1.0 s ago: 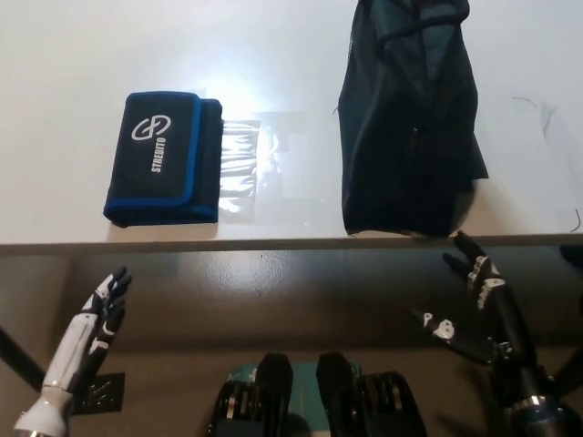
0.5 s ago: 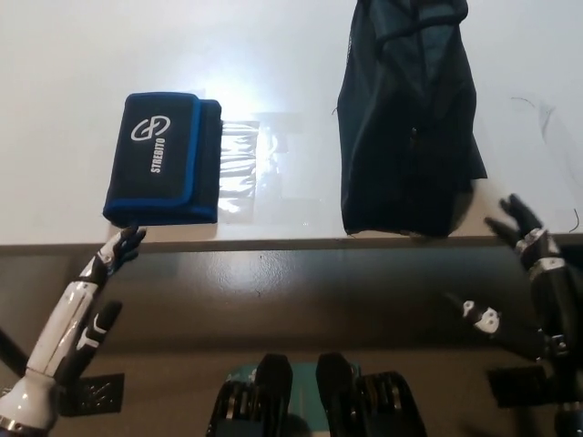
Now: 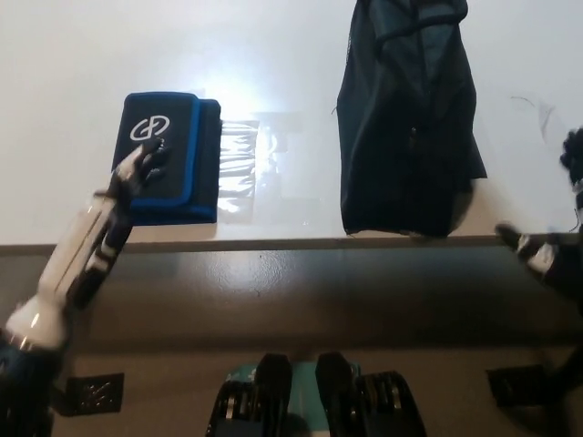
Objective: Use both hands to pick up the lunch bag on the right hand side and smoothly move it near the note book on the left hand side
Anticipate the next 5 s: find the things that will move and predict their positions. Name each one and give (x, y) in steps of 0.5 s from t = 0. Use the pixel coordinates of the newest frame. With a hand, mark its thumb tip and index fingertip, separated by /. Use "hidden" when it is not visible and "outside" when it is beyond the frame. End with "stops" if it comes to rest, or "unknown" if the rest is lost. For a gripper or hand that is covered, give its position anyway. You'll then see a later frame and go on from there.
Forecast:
dark lunch bag: (408, 120) (408, 120) (409, 120) (411, 118) (387, 114) (348, 115) (294, 120) (242, 125) (241, 125) (264, 127) (264, 127)
left robot hand: (127, 218)/(157, 140) (185, 117)/(221, 76) (240, 48)/(269, 36) (293, 17)/(315, 28) (320, 23)/(337, 40) (295, 30)/(309, 46) (228, 43)/(245, 60) (160, 46)/(175, 66) (153, 46)/(172, 61) (144, 58)/(173, 50) (126, 108)/(156, 93)
right robot hand: (498, 228)/(581, 129) (534, 135)/(581, 69) (530, 84)/(562, 42) (491, 74)/(510, 27) (449, 67)/(448, 26) (398, 59)/(401, 30) (333, 53)/(341, 32) (269, 46)/(280, 35) (269, 44)/(285, 31) (331, 53)/(364, 22) (407, 84)/(449, 35)

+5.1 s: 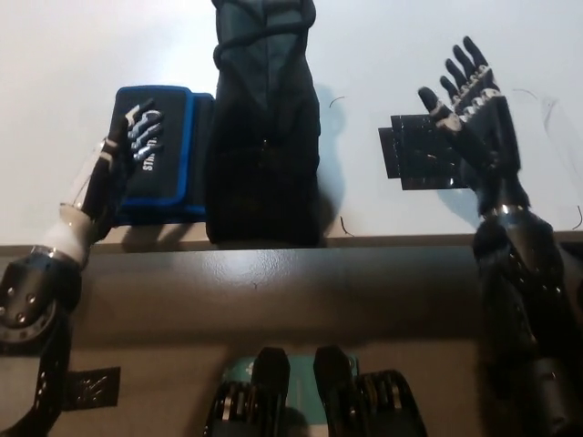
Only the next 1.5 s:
left robot hand: (122, 118)/(152, 101) (89, 205)/(120, 179) (52, 267)/(83, 238) (47, 278)/(77, 250)
right robot hand: (422, 90)/(466, 37) (468, 179)/(516, 110) (458, 267)/(501, 190) (434, 282)/(469, 206)

